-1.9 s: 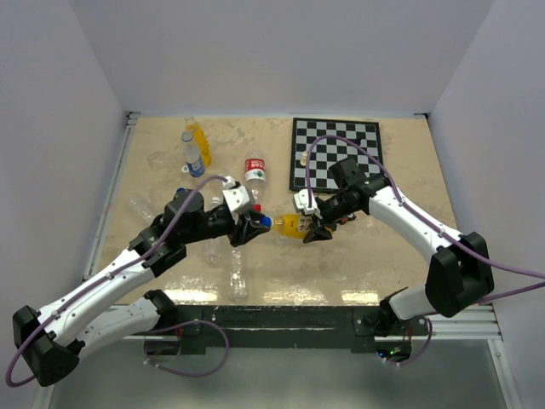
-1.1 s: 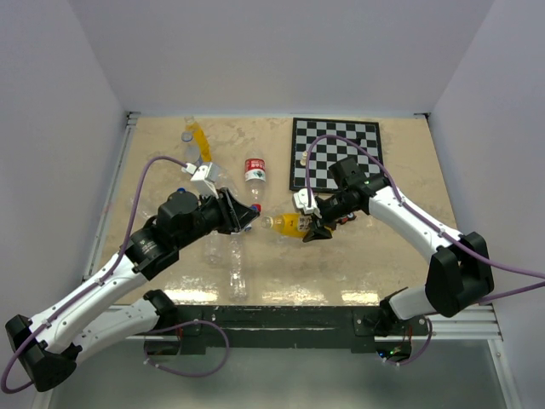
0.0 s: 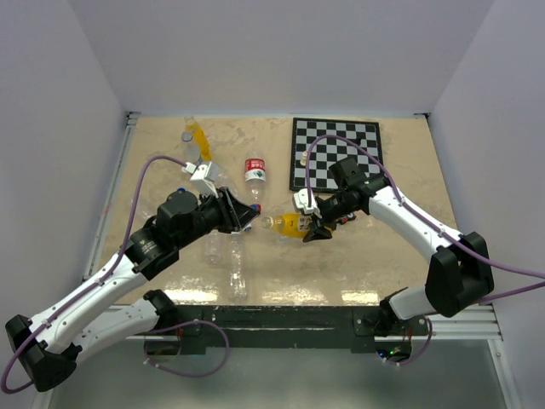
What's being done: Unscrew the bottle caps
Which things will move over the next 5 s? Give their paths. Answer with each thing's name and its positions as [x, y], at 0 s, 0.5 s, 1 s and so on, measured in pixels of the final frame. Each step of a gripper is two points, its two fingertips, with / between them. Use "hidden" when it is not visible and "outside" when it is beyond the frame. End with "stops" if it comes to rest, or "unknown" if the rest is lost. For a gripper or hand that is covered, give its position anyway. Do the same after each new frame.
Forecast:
blue bottle cap: [255, 211] [256, 223] [248, 247] [199, 306] [172, 274] [170, 272] hidden hidden hidden hidden hidden
left gripper: [260, 215]/[254, 208] [262, 214]/[253, 207] [263, 215]/[251, 208] [259, 218]/[243, 209] [257, 218]/[238, 208] [258, 230]/[238, 209] [268, 232]/[250, 207] [277, 232]/[260, 207] [280, 233]/[261, 211] [288, 230]/[268, 209] [289, 228]/[273, 212]

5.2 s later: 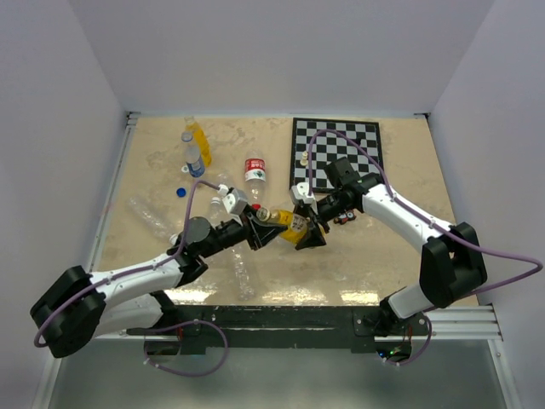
yellow drink bottle: [289, 225] [253, 214] [197, 193] [166, 174] [163, 165] stops
left gripper: [288, 227]/[274, 213] [254, 214]/[243, 205] [202, 200]/[192, 191] [174, 180]/[163, 174] [171, 167]/[159, 164] [175, 157]/[162, 129] [172, 162]/[155, 128] [179, 212]/[157, 187] [171, 241]/[168, 218] [162, 268]/[180, 246] [161, 274]/[181, 255]
right gripper: [295, 249]/[294, 210] [310, 233]/[305, 200] stops

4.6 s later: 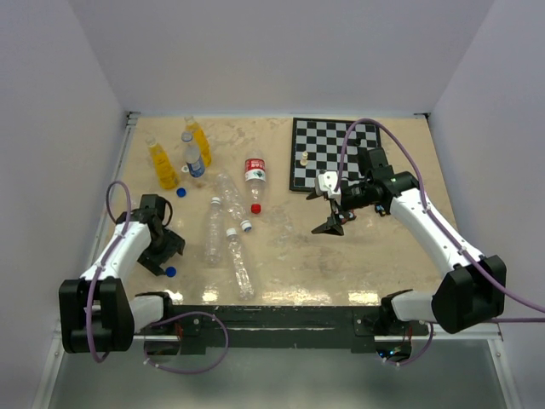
blue bottle cap: [170, 272] [170, 272] [175, 267] [175, 267] [176, 265] [180, 259] [184, 227] [188, 207] [192, 205] [195, 204] [196, 204]
left gripper: [160, 274]/[183, 252] [161, 274]/[181, 256] [166, 271]/[179, 257] [167, 271]/[183, 255] [169, 269]/[182, 258] [173, 264]/[184, 253] [177, 233]/[187, 221] [182, 213]/[191, 201] [179, 207]/[189, 192] [173, 200]/[185, 181] [199, 205]/[182, 178]

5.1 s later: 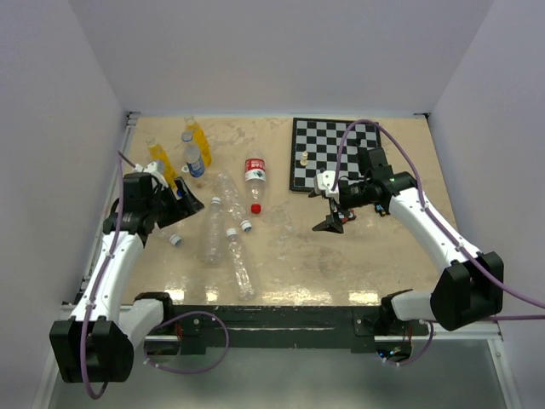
clear bottle with white cap: [214, 232] [214, 232] [210, 231] [204, 229] [202, 228] [209, 223] [232, 211] [263, 210] [280, 196] [294, 183] [298, 183]
left gripper: [204, 206]/[181, 178] [220, 228]/[205, 197] [220, 236]/[211, 205] [217, 239]/[211, 212] [214, 242]/[209, 217] [221, 240]/[210, 215] [240, 237]/[225, 215] [266, 234]/[253, 213] [286, 216]/[270, 200] [303, 201]/[285, 188] [299, 207]/[279, 193]
right gripper: [313, 229]/[308, 196] [313, 229]/[308, 196] [313, 229]/[308, 196] [313, 229]/[308, 196] [313, 229]/[308, 196] [313, 230]/[308, 196] [313, 231]/[308, 197] [309, 223]/[308, 192] [300, 198]/[306, 174] [292, 177]/[305, 158] [290, 179]/[304, 163]

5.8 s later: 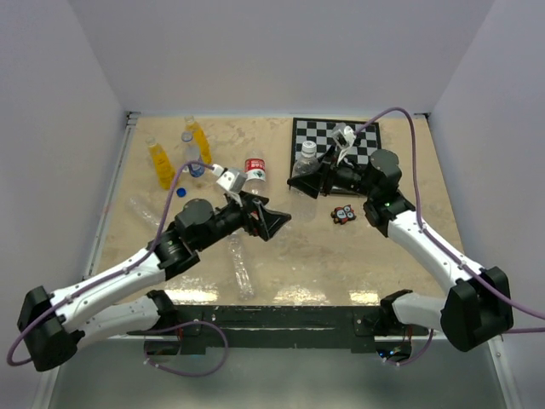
clear bottle with white cap: [305, 182] [318, 192] [321, 203] [318, 207] [317, 208] stops
left gripper: [291, 216]/[269, 200] [265, 223]/[239, 204] [274, 219]/[252, 192] [289, 213]/[271, 194] [296, 210]/[286, 197] [296, 210]/[290, 198] [293, 207]/[286, 197] [290, 205]/[284, 197] [287, 203]/[282, 198] [284, 203]/[277, 198] [274, 211]/[258, 197]
right gripper: [288, 181]/[303, 170] [297, 203]/[310, 177] [302, 214]/[310, 189] [297, 222]/[303, 195] [295, 225]/[301, 198] [297, 226]/[301, 198] [293, 225]/[298, 197] stops

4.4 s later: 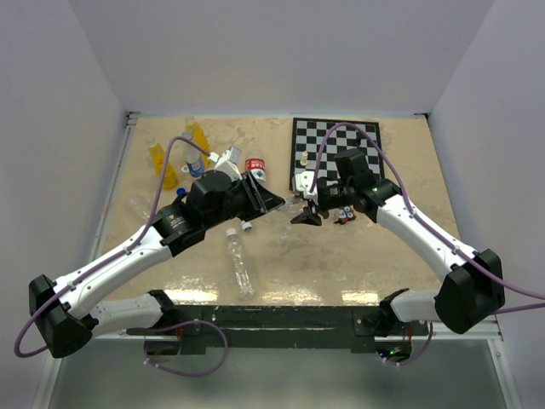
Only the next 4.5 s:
left gripper: [285, 202]/[280, 199] [276, 209]/[261, 198] [269, 216]/[248, 196] [275, 220]/[261, 193] [281, 224]/[273, 190] [284, 222]/[278, 193] [285, 218]/[279, 199] [286, 213]/[280, 203] [285, 209]/[280, 204] [285, 208]/[280, 204]

